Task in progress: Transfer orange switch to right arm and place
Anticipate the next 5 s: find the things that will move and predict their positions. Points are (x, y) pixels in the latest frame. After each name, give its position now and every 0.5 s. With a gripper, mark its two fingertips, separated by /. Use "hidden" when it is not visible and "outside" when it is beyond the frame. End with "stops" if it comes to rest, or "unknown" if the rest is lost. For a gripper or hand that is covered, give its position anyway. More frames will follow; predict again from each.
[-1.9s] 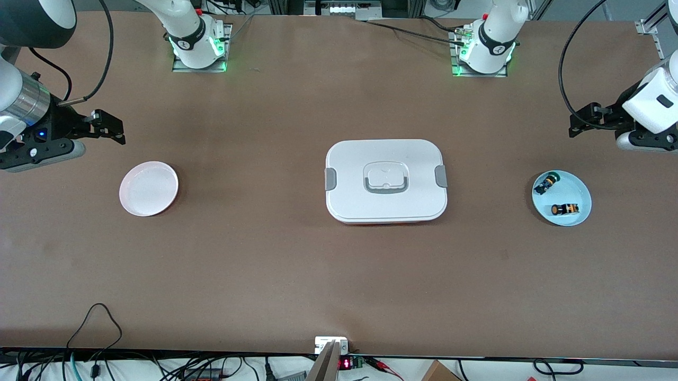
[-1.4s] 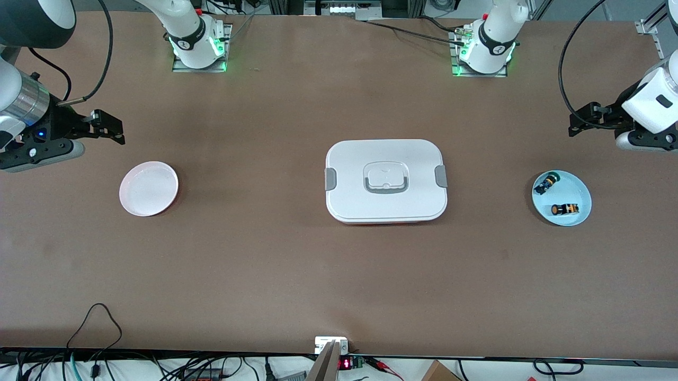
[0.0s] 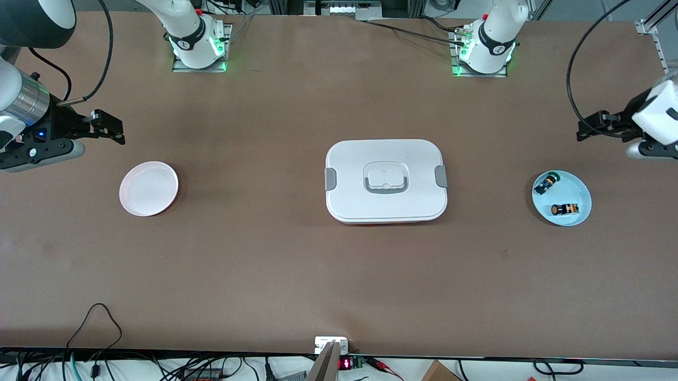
orange and black switch: (565, 210) (565, 210) (565, 210) (565, 210) (565, 210) (565, 210) (565, 208) (563, 191) (555, 181) (514, 182) (457, 192)
robot's left gripper: (580, 138)/(621, 139) (584, 159)/(618, 156) (575, 183)/(605, 179) (563, 198)/(591, 194) (554, 213)/(582, 211) (550, 211)/(575, 209) (552, 211)/(573, 211) (555, 189)/(576, 190) (546, 179)/(566, 183) (510, 171)/(518, 187) (453, 173)/(449, 197)
robot's right gripper: (81, 151)/(121, 141) (81, 151)/(121, 141) (81, 151)/(121, 141) (81, 151)/(121, 141) (81, 151)/(121, 141) (81, 151)/(121, 141) (81, 151)/(121, 141) (81, 151)/(121, 141) (81, 153)/(122, 143) (98, 168)/(135, 156) (152, 170)/(179, 153)

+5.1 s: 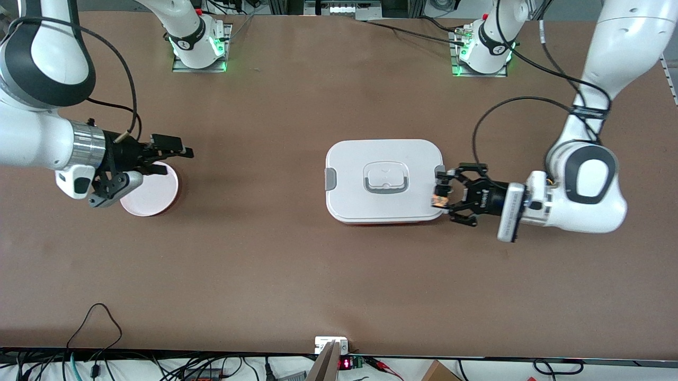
orange and black switch: (441, 195) (379, 197) (356, 196) (354, 195) (347, 186) (347, 184) (346, 183) (346, 183) (346, 183) (345, 183) (323, 183)
robot's left gripper: (433, 176)/(429, 202) (371, 179)/(370, 208) (345, 179)/(347, 207) (345, 179)/(348, 208) (336, 166)/(337, 194) (337, 165)/(339, 193) (337, 165)/(339, 193) (338, 165)/(339, 193) (337, 164)/(339, 192) (338, 161)/(339, 193) (341, 160)/(343, 197)
robot's right gripper: (168, 170)/(192, 154) (239, 174)/(250, 166) (314, 179)/(322, 178) (331, 178)/(340, 178) (340, 190)/(345, 189) (345, 189)/(349, 186) (351, 182)/(354, 179) (351, 182)/(354, 179) (353, 178)/(354, 175) (352, 178)/(353, 175) (330, 182)/(330, 179)

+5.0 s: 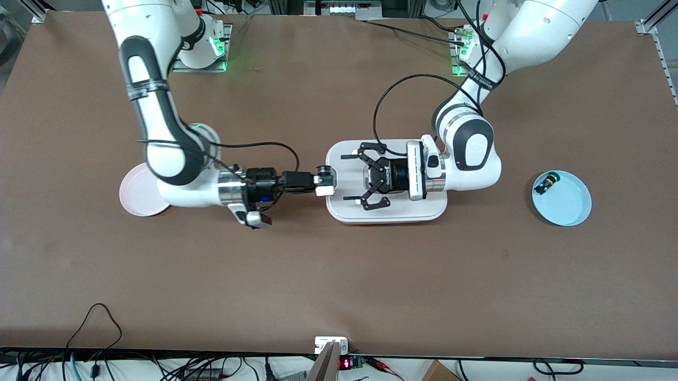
orange and black switch: (325, 183) (256, 177) (186, 172) (129, 169) (142, 169) (153, 174) (154, 178) (154, 182) stops
robot's left gripper: (341, 159)/(343, 197) (379, 159)/(376, 197) (406, 148)/(400, 183) (422, 145)/(420, 176) (467, 136)/(478, 164) (517, 145)/(551, 161) (565, 154)/(606, 159) (583, 142)/(626, 146) stops
robot's right gripper: (332, 182)/(332, 179) (263, 179)/(261, 174) (184, 174)/(188, 168) (124, 168)/(135, 162) (137, 172)/(149, 168) (152, 177)/(163, 174) (145, 183)/(155, 180) (148, 188)/(159, 186) (150, 190)/(161, 188) (140, 192)/(167, 185) (129, 183)/(159, 174)

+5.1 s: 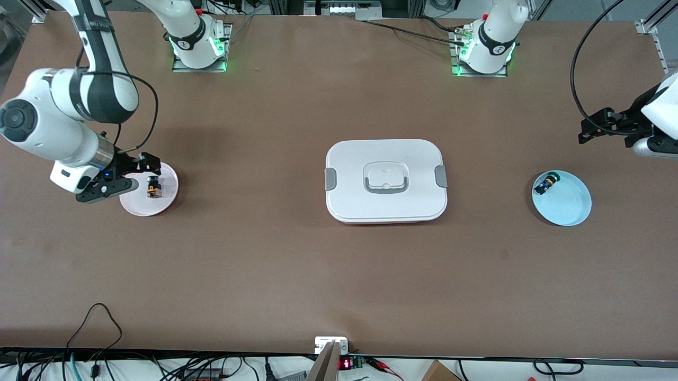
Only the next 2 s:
robot's right gripper: (127, 182)/(158, 173) (86, 152)/(124, 142) (68, 151)/(110, 141) (74, 154)/(117, 148) (80, 154)/(122, 147)

